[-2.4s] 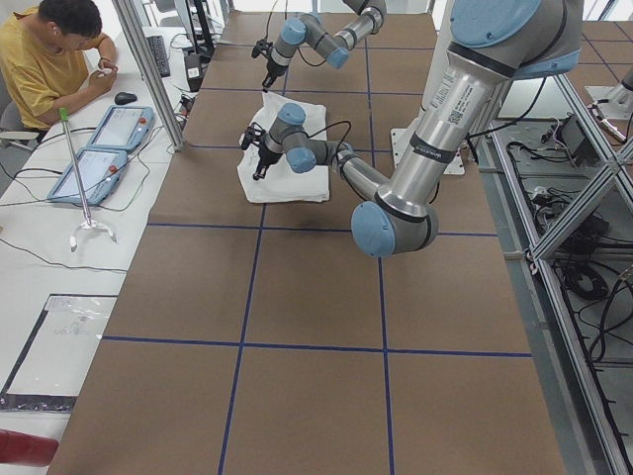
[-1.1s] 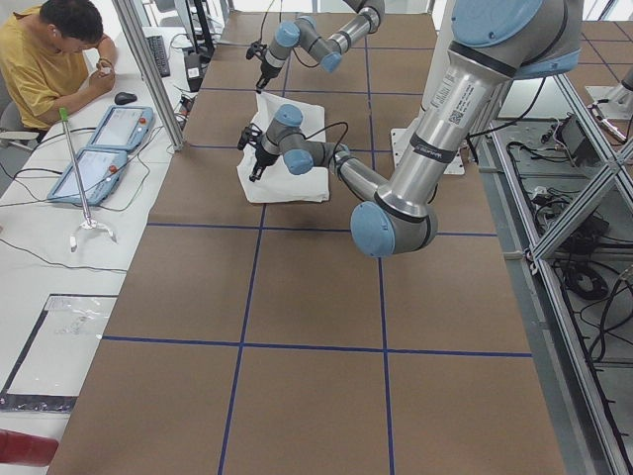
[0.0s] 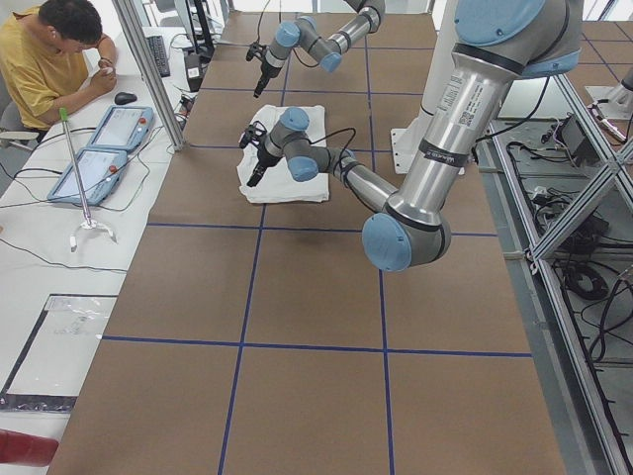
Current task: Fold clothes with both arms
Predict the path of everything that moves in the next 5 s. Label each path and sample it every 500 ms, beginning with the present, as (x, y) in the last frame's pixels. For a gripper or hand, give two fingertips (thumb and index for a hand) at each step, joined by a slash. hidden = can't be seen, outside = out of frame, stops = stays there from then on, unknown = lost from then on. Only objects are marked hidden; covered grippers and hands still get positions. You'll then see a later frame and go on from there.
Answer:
white garment: (284, 154) (284, 154) (284, 154) (284, 154) (283, 160) (278, 166) (262, 175) (247, 183) stops
robot's left gripper: (249, 185)/(258, 167) (284, 197)/(290, 177) (310, 200)/(314, 180) (316, 196)/(317, 188) (321, 195)/(321, 195) (281, 207)/(282, 207) (216, 207)/(216, 207) (192, 207)/(195, 203) (208, 206)/(220, 188) (217, 206)/(227, 185) (219, 207)/(228, 186)
robot's right gripper: (256, 97)/(263, 84) (257, 98)/(264, 85) (258, 100)/(265, 87) (258, 100)/(265, 87) (259, 101)/(265, 88) (260, 102)/(267, 90) (261, 104)/(268, 92) (263, 107)/(270, 95) (257, 121)/(264, 110) (250, 140)/(257, 132) (252, 146)/(257, 138)

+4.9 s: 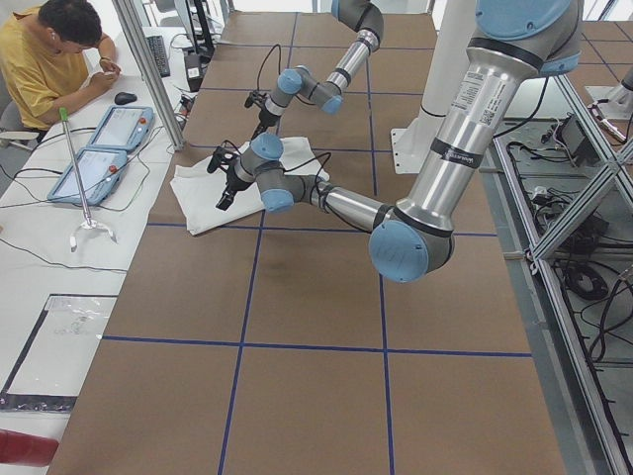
white garment: (247, 183) (247, 183) (247, 183) (247, 183) (247, 183) (248, 182) (254, 176) (269, 163) (281, 152) stops
robot's right gripper: (251, 145)/(257, 138) (253, 146)/(257, 138) (253, 145)/(257, 138) (254, 146)/(257, 139) (255, 145)/(257, 140) (257, 142)/(257, 142) (262, 134)/(262, 133) (293, 127)/(293, 127) (312, 121)/(312, 121) (312, 119)/(312, 118) (299, 123)/(301, 112)

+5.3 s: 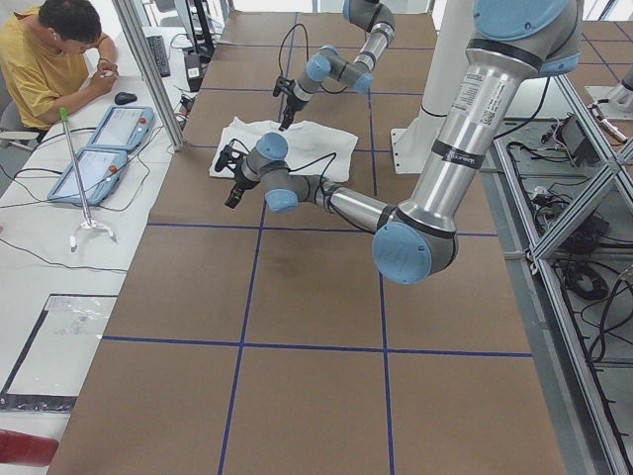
human hand on the right: (103, 68)/(115, 71) (100, 68)/(113, 71) (101, 68)/(116, 72) (106, 70)/(121, 74) (100, 71)/(113, 74) (103, 67)/(114, 68) (107, 62)/(118, 61) (112, 58)/(123, 53) (108, 61)/(119, 58) (102, 67)/(113, 67) (96, 72)/(107, 73)
robot's right gripper: (281, 130)/(285, 115) (263, 138)/(268, 121) (263, 138)/(267, 120) (263, 134)/(267, 116) (265, 128)/(268, 109) (269, 112)/(269, 92) (262, 108)/(262, 89) (253, 124)/(256, 106) (256, 135)/(260, 117) (260, 135)/(263, 116) (262, 131)/(264, 112)

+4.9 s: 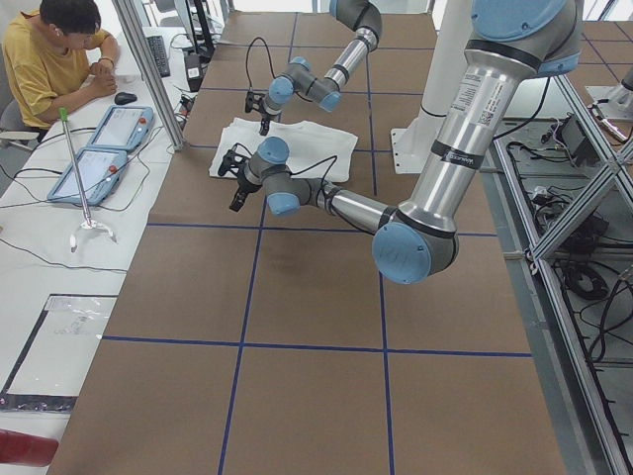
human hand on the left: (106, 74)/(115, 76) (105, 73)/(114, 75) (104, 71)/(113, 74) (102, 70)/(111, 72) (100, 68)/(109, 70) (99, 66)/(109, 67) (83, 61)/(94, 61) (48, 50)/(58, 50) (30, 44)/(39, 44) outside outside
human hand on the right: (97, 72)/(108, 73) (95, 72)/(106, 73) (94, 71)/(104, 72) (92, 69)/(102, 72) (89, 68)/(98, 72) (64, 80)/(73, 85) (44, 79)/(53, 84) (30, 60)/(42, 65) (23, 49)/(36, 54) stops
robot's right gripper: (262, 132)/(264, 113) (266, 123)/(267, 103) (268, 112)/(267, 93) (274, 118)/(275, 100) (292, 135)/(294, 117) (296, 132)/(298, 113) (291, 132)/(294, 114) (289, 134)/(292, 115) (291, 131)/(293, 112) (298, 118)/(298, 98) (300, 111)/(301, 93)

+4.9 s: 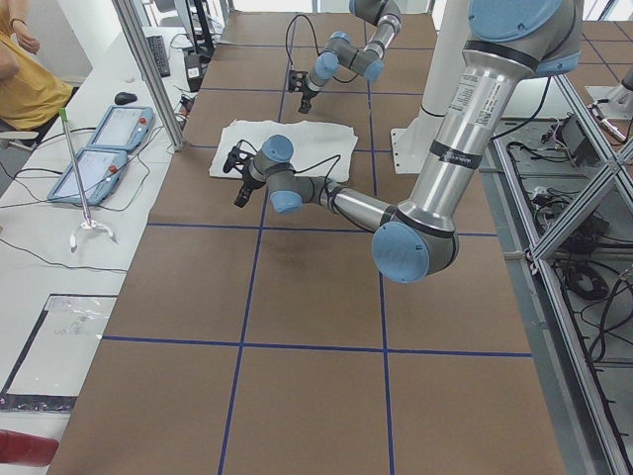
human hand on the left: outside outside outside outside (28, 49)/(36, 53) (53, 70)/(62, 73) (67, 85)/(77, 88) (65, 93)/(75, 95) (63, 101)/(74, 101) stops
human hand on the right: (24, 47)/(36, 52) (18, 46)/(29, 52) (18, 48)/(29, 54) (31, 59)/(41, 65) (48, 70)/(56, 76) (63, 78)/(71, 82) (71, 83)/(79, 86) (71, 84)/(78, 88) (70, 85)/(76, 90) outside outside
robot's left gripper: (237, 203)/(247, 182) (257, 193)/(265, 172) (302, 189)/(307, 166) (321, 190)/(323, 167) (335, 188)/(336, 165) (344, 186)/(346, 166) (345, 183)/(347, 166) (344, 181)/(346, 165) (343, 177)/(344, 168) (344, 171)/(344, 171) (342, 170)/(343, 170)
robot's right gripper: (300, 111)/(301, 92) (310, 109)/(311, 94) (328, 106)/(331, 98) (334, 106)/(338, 100) (335, 106)/(339, 101) (335, 106)/(339, 101) (335, 106)/(339, 101) (335, 106)/(339, 101) (337, 109)/(341, 104) (341, 120)/(348, 116) (346, 132)/(355, 127)

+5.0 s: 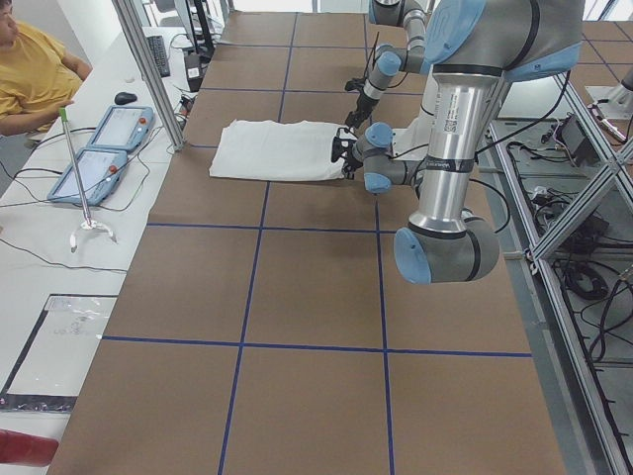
white garment: (283, 151) (283, 151) (283, 151) (283, 151) (283, 151) (283, 151) (284, 151) (293, 149) (303, 148) (309, 147) (309, 149)
human hand on the left: (62, 102)/(73, 101) (55, 115)/(60, 116) (47, 128)/(47, 131) (40, 141)/(35, 146) (41, 141)/(35, 148) (42, 139)/(40, 146) (44, 135)/(47, 140) (55, 115)/(61, 120) (67, 96)/(75, 101) (74, 83)/(84, 88) (74, 83)/(84, 88)
robot's left gripper: (342, 170)/(343, 170) (342, 170)/(342, 169) (342, 170)/(342, 169) (342, 170)/(342, 169) (342, 170)/(342, 169) (342, 170)/(342, 169) (342, 170)/(342, 169) (343, 166)/(343, 165) (350, 141)/(350, 141) (372, 116)/(372, 115) (354, 123)/(354, 122)
robot's right gripper: (346, 132)/(355, 128) (347, 137)/(356, 133) (348, 139)/(357, 134) (349, 139)/(356, 136) (349, 139)/(355, 137) (350, 139)/(353, 138) (348, 141)/(348, 141) (345, 133)/(345, 132) (355, 114)/(355, 114) (372, 86)/(372, 86) (352, 84)/(352, 84)

